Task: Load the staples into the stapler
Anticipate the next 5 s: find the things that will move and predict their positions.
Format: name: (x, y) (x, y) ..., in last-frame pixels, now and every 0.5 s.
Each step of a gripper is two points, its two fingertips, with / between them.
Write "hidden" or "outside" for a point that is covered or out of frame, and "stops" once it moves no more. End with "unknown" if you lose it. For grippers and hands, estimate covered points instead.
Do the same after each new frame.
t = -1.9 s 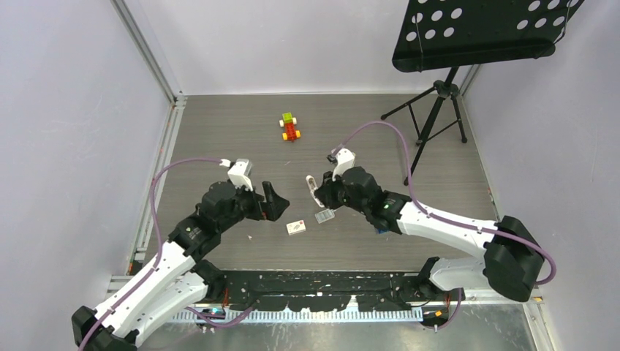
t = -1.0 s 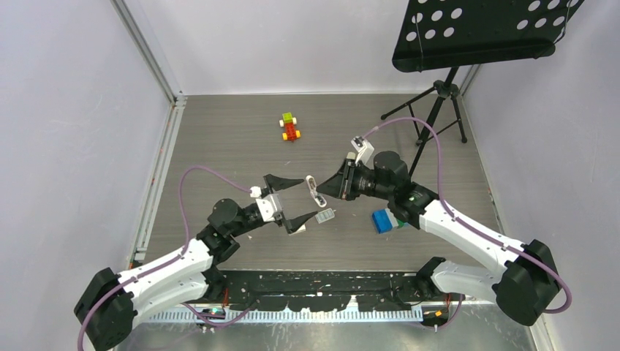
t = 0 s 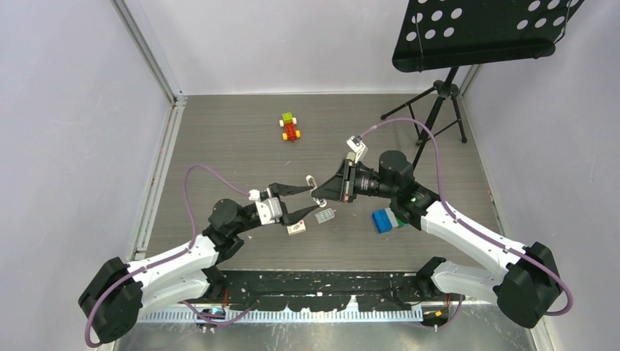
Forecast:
short grey staple strip: (325, 215) (325, 215) (325, 215) (325, 215) hidden hidden hidden hidden (322, 241) stops
robot's left gripper: (313, 188)/(318, 204) (314, 192)/(317, 201) (313, 195)/(316, 203) (312, 202)/(316, 208) (317, 224)/(322, 228) (320, 238)/(326, 243) (320, 237)/(328, 244) (314, 223)/(336, 240) (278, 211)/(304, 217) (249, 207)/(278, 211) (224, 203)/(255, 207)
robot's right gripper: (313, 193)/(314, 193) (314, 195)/(315, 195) (317, 192)/(322, 192) (338, 192)/(351, 193) (352, 201)/(367, 202) (358, 205)/(374, 206) (363, 209)/(381, 210) (364, 204)/(389, 209) (353, 209)/(376, 210) (330, 225)/(351, 219) (317, 240)/(330, 230)

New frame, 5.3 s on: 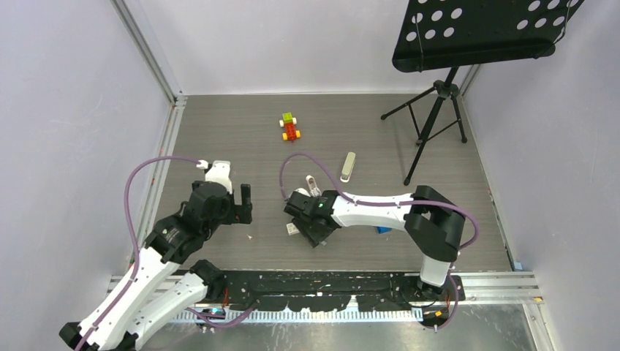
robot's right gripper: (315, 242)/(325, 233) (315, 244)/(322, 237) (317, 246)/(321, 241) (317, 245)/(320, 242) (322, 233)/(325, 231) (323, 231)/(329, 227) (325, 234)/(330, 229) (326, 234)/(330, 230) (326, 233)/(329, 230) (327, 233)/(329, 230) (323, 223)/(325, 221)

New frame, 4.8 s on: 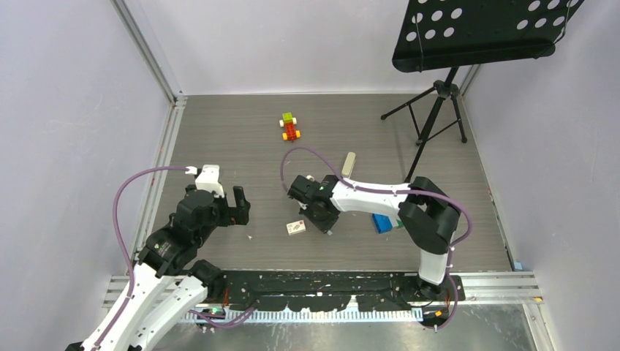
robot's right gripper: (326, 230)/(328, 228) (322, 211)/(324, 210) (319, 194)/(321, 192) (316, 191)/(319, 190) (317, 194)/(319, 192) (316, 195)/(319, 193) (316, 195)/(319, 193) (317, 197)/(324, 193) (316, 191)/(324, 187) stops

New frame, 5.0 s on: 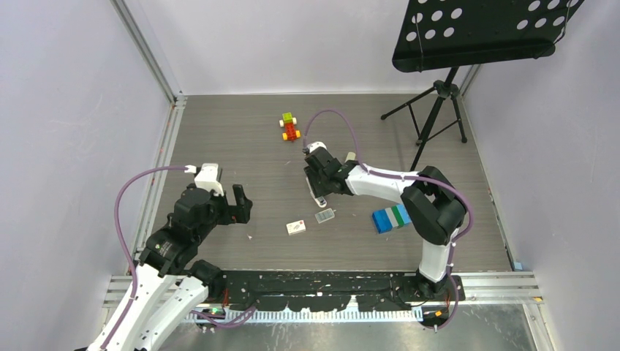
robot's left gripper: (221, 200)/(250, 201) (222, 201)/(251, 202) (224, 201)/(253, 202) (244, 203)/(270, 202) (264, 196)/(288, 190) (283, 182)/(303, 174) (302, 180)/(311, 175) (312, 179)/(317, 176) (317, 188)/(321, 186) (315, 192)/(320, 190) (313, 199)/(320, 197)
robot's right gripper: (316, 191)/(324, 187) (318, 194)/(327, 191) (320, 198)/(329, 194) (321, 202)/(328, 198) (321, 198)/(326, 195) (321, 202)/(325, 199) (322, 201)/(325, 199) (322, 201)/(325, 200) (321, 201)/(325, 200) (320, 201)/(329, 195) (326, 198)/(338, 193)

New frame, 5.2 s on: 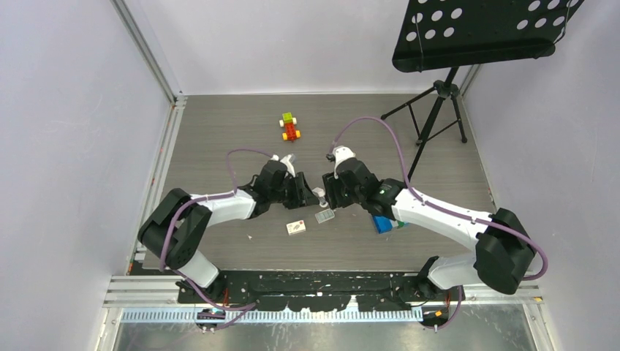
small white stapler: (316, 191) (316, 191) (316, 191) (317, 194) (319, 199) (321, 195) (327, 185) (334, 170) stops
robot's left gripper: (311, 202)/(318, 200) (280, 188)/(302, 187) (229, 187)/(259, 190) (222, 193)/(252, 198) (221, 193)/(251, 198) (221, 194)/(251, 198) (221, 195)/(251, 199) (220, 195)/(250, 198) (219, 195)/(250, 198) (214, 195)/(245, 198) (196, 195)/(227, 196)
robot's right gripper: (327, 198)/(339, 193) (315, 188)/(327, 183) (315, 193)/(323, 189) (319, 200)/(325, 197) (320, 200)/(325, 198) (320, 199)/(326, 196) (325, 185)/(331, 183) (332, 170)/(338, 170) (328, 170)/(341, 170) (355, 160)/(375, 162) (415, 170)/(443, 177)

